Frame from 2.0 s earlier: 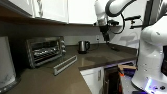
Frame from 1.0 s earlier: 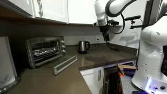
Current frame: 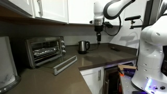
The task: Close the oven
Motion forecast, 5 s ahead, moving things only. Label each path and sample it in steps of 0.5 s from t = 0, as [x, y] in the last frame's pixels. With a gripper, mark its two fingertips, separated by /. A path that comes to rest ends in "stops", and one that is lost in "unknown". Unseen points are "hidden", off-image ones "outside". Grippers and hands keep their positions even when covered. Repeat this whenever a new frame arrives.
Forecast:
gripper: [98, 41]/[99, 44] [89, 43]/[87, 46] [82, 46]/[79, 48] [81, 47]/[79, 49] [76, 52]/[72, 55] [73, 57]/[68, 59] [71, 62]/[66, 64] [72, 65]/[67, 67] [73, 64]/[67, 67] [72, 62]/[67, 65] [72, 61]/[66, 65]

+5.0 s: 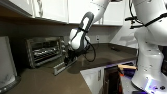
gripper: [72, 61]/[66, 65] [71, 61]/[66, 65] [70, 59]/[65, 63] [72, 58]/[67, 62] [73, 60]/[67, 63] [74, 60]/[69, 63] [73, 60]/[68, 63] [72, 59]/[67, 62] [71, 61]/[66, 64] stops

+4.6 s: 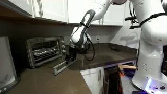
toaster oven glass door: [58, 63] [58, 62] [58, 62] [58, 61] [57, 60] [57, 59] [57, 58] [56, 56] [56, 55] [56, 55] [57, 57]
gripper: [72, 61]/[67, 64] [72, 61]/[67, 64] [72, 59]/[67, 63] [71, 57]/[66, 60] [71, 55]/[66, 58] [71, 54]/[66, 57] [70, 52]/[66, 56] [72, 47]/[67, 50] [72, 45]/[67, 47] [71, 43]/[67, 45] [70, 40]/[65, 43]

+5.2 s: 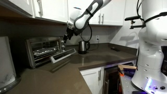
toaster oven glass door: [57, 57] [57, 60] [58, 62] stops
gripper: [69, 40]/[65, 43] [64, 46]/[58, 48] [65, 53]/[60, 54] [68, 58]/[63, 58] [70, 61]/[65, 62] [71, 62]/[67, 64] [71, 62]/[66, 64] [72, 63]/[66, 64] [75, 62]/[69, 65] [75, 60]/[70, 64] [75, 59]/[69, 63]

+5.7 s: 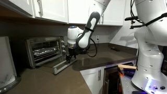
toaster oven glass door: [58, 63] [58, 61] [57, 59] [57, 57] [56, 56] [56, 56] [56, 55] [55, 54] [55, 54] [53, 52] [53, 52]
gripper: [75, 58]/[69, 62] [74, 55]/[69, 59] [74, 52]/[68, 55] [74, 50]/[68, 53] [73, 49]/[68, 52] [71, 47]/[65, 50] [70, 47]/[64, 50] [70, 46]/[64, 49] [70, 44]/[64, 47] [68, 40]/[62, 43] [66, 38]/[60, 41]

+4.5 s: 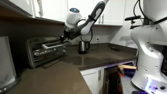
gripper: [68, 40]/[62, 43] [66, 38]/[60, 41] [65, 39]/[58, 42] [65, 39]/[57, 43] [65, 40]/[57, 44] [67, 42]/[59, 45] [71, 44]/[63, 46] [73, 44]/[66, 44] [74, 46]/[67, 47] [74, 48]/[67, 49] [70, 47]/[64, 49]

